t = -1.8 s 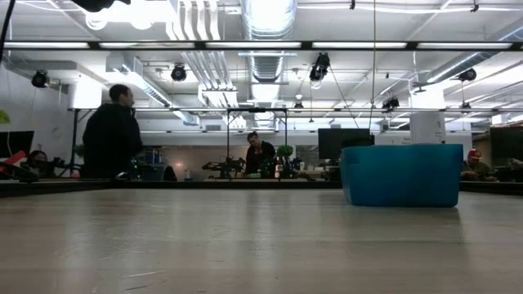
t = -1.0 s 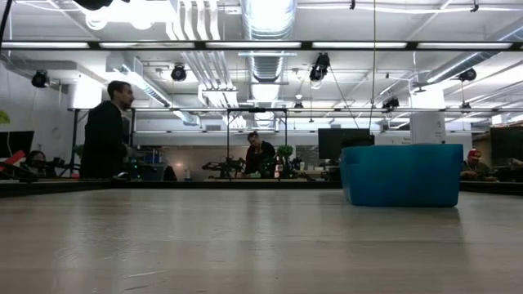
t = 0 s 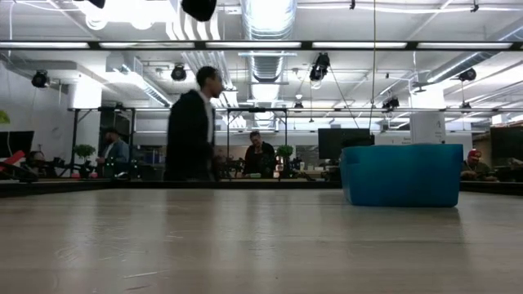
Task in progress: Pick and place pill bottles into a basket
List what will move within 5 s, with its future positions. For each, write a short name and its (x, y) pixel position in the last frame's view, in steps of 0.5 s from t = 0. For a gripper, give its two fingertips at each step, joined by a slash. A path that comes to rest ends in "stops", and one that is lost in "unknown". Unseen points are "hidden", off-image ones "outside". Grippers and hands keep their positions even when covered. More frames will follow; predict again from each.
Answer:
white pill bottle: hidden (208, 0) (229, 2) (246, 4) (248, 5) (246, 5) (246, 7) (247, 9) (260, 9) (287, 29) (319, 64)
robot's left gripper: outside outside (253, 5)/outside outside outside outside (269, 1)/outside (269, 1)/outside (271, 2)/outside outside outside
robot's right gripper: outside outside outside outside outside outside outside outside outside outside (325, 40)/(309, 40)

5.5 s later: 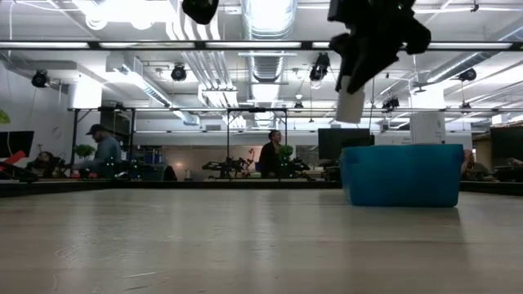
white pill bottle: (351, 100) (355, 131) (359, 158) (362, 162) hidden hidden (383, 167) (386, 167) hidden hidden hidden
robot's left gripper: outside outside outside outside outside outside outside outside outside outside (199, 2)/(199, 2)
robot's right gripper: (346, 87)/(338, 87) (352, 128)/(344, 127) (358, 153)/(351, 151) (360, 156)/(352, 155) (362, 165)/(354, 165) (358, 167)/(351, 167) (364, 170)/(354, 169) (364, 169)/(352, 167) (355, 124)/(345, 126) (353, 4)/(342, 15) outside

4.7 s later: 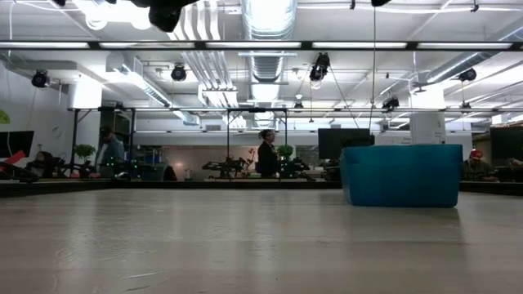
robot's left gripper: outside (208, 12)/(208, 12) (190, 13)/(190, 13) outside outside outside (128, 55)/(128, 55) (131, 87)/(131, 87) (132, 98)/(132, 98) (132, 106)/(132, 106) (133, 107)/(133, 107)
robot's right gripper: outside outside outside outside outside outside (416, 50)/(413, 51) (406, 87)/(405, 88) (405, 92)/(404, 93) stops

